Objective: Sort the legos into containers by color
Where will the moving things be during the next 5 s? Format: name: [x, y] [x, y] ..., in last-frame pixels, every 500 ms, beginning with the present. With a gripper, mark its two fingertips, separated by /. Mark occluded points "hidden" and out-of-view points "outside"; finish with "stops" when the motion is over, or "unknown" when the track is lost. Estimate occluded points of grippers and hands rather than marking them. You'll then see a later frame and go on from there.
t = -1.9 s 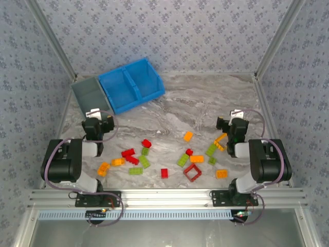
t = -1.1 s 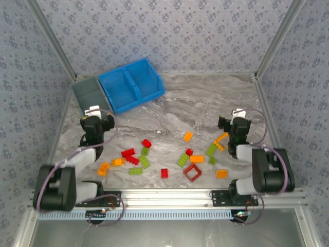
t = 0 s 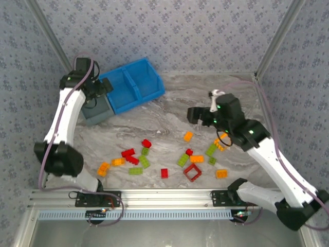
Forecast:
gray bin: [93, 100] [93, 100] [94, 100] [98, 98] [117, 97] [131, 99] [140, 100] stops
blue double bin: [132, 86] [132, 86] [133, 86] [140, 88] [159, 92] [175, 96] [184, 98] stops
robot's left gripper: [89, 99]/[107, 89] [100, 92]/[111, 86] [103, 92]/[108, 90] [108, 91]/[111, 90] [132, 92]/[135, 91] [152, 96]/[155, 95] [151, 96]/[158, 94] [147, 92]/[159, 90] [171, 125]/[185, 128] [188, 143]/[200, 150] [187, 142]/[200, 149]
robot's right gripper: [190, 111]/[210, 111] [171, 117]/[190, 114] [164, 115]/[181, 113] [163, 115]/[181, 112] [177, 110]/[195, 109] [197, 113]/[216, 116] [203, 114]/[222, 119] [218, 118]/[234, 128] [229, 139]/[237, 147] [229, 139]/[234, 145] [229, 140]/[231, 143]

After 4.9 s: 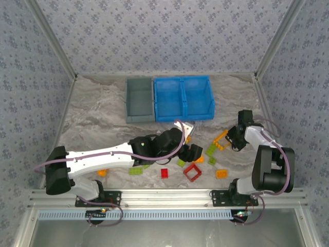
orange lego window frame: [224, 140] [226, 136] [212, 117] [198, 98] [193, 96] [192, 97] stops
red lego window frame: [192, 172] [192, 172] [192, 172] [192, 172] [192, 172] [192, 172] [192, 172] [193, 173] [193, 172] [176, 140] [159, 113]
robot's left gripper: [188, 142]/[200, 149] [185, 141]/[197, 147] [171, 117]/[186, 121] [160, 106]/[175, 106] [159, 111]/[174, 112] [166, 119]/[179, 121] [186, 161]/[193, 166] [187, 168]/[193, 172] [189, 168]/[191, 169] [177, 144]/[178, 145] [133, 98]/[134, 98]
robot's right gripper: [228, 140]/[231, 143] [233, 138]/[233, 138] [215, 93]/[216, 93] [202, 91]/[202, 91] [197, 94]/[197, 94] [197, 90]/[202, 91] [221, 101]/[229, 103] [227, 129]/[237, 132] [224, 134]/[233, 137] [209, 134]/[216, 132] [167, 121]/[176, 116]

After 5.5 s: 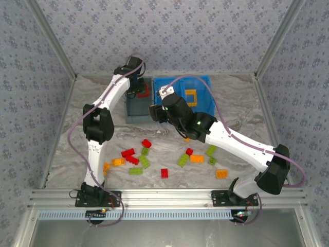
red lego window frame: [143, 91] [144, 94] [145, 98] stops
green lego brick: [211, 150] [211, 150] [211, 150] [211, 150] [211, 150] [211, 150] hidden hidden hidden [171, 112] [171, 112]
robot's left gripper: [137, 90]/[138, 90] [140, 95]/[141, 95] [139, 96]/[145, 95] [142, 92]/[155, 91] [168, 148]/[180, 157] [165, 145]/[178, 153] [140, 136]/[155, 139] [125, 142]/[140, 142] [117, 150]/[130, 147] [121, 153]/[134, 147] [136, 145]/[149, 140]
robot's right gripper: [153, 107]/[164, 103] [153, 106]/[164, 103] [161, 110]/[172, 107] [209, 133]/[221, 138] [206, 144]/[216, 150] [209, 147]/[213, 149] [177, 113]/[181, 114] [170, 107]/[174, 108] [165, 101]/[175, 101] [168, 130]/[179, 128] [173, 144]/[187, 140]

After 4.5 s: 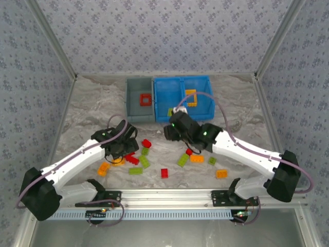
small red lego brick: [147, 144] [147, 144] [148, 144] [143, 127] [139, 109] stops
robot's left gripper: [121, 153]/[133, 147] [136, 145]/[149, 140] [142, 144]/[151, 139] [144, 142]/[149, 140] [136, 107]/[140, 106] [135, 102]/[139, 101] [133, 103]/[142, 101] [143, 117]/[156, 117] [146, 148]/[159, 153] [147, 147]/[160, 152] [158, 139]/[172, 144]
robot's right gripper: [168, 129]/[179, 127] [173, 143]/[187, 140] [173, 149]/[187, 144] [173, 149]/[187, 144] [161, 131]/[177, 125] [154, 126]/[170, 119] [165, 128]/[181, 124] [194, 143]/[211, 145] [184, 133]/[197, 138] [187, 134]/[192, 136] [199, 102]/[204, 104]

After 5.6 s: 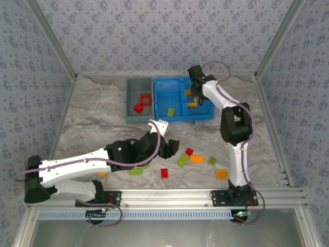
long red lego brick: hidden hidden [128, 153] [128, 153] [128, 153] [128, 152] hidden hidden [141, 112] stops
robot's left gripper: [162, 136]/[176, 141] [149, 138]/[164, 141] [116, 155]/[129, 147] [119, 156]/[135, 148] [121, 156]/[135, 152] [122, 153]/[133, 150] [130, 115]/[142, 112] [134, 110]/[145, 107] [132, 109]/[146, 105] [154, 129]/[169, 131] [179, 156]/[190, 166]
robot's right gripper: [199, 95]/[204, 96] [193, 91]/[204, 92] [174, 112]/[188, 110] [170, 143]/[184, 140] [167, 143]/[181, 140] [153, 151]/[165, 145] [155, 134]/[169, 129] [156, 133]/[171, 128] [169, 133]/[184, 130] [205, 154]/[218, 159] [221, 162]/[227, 175]

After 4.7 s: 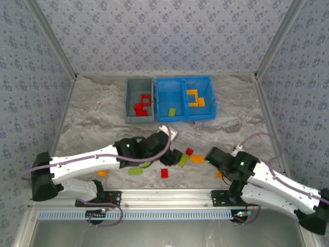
wide orange lego brick: [222, 174] [222, 175] [220, 170] [212, 142] [204, 114] [198, 92] stops
robot's left gripper: [167, 146]/[179, 153] [180, 156]/[191, 166] [182, 155]/[193, 165] [175, 130]/[189, 137] [166, 109]/[180, 111] [182, 100]/[197, 103] [181, 102]/[195, 105] [151, 117]/[166, 117] [125, 156]/[136, 148] [128, 160]/[134, 151] [131, 161]/[134, 156]
robot's right gripper: [218, 160]/[228, 170] [219, 166]/[223, 179] [220, 174]/[221, 180] [212, 128]/[215, 132] [201, 92]/[205, 93] [199, 89]/[204, 90] [195, 88]/[204, 89] [194, 70]/[204, 72] [161, 156]/[169, 149] [155, 164]/[163, 154] [156, 163]/[163, 154]

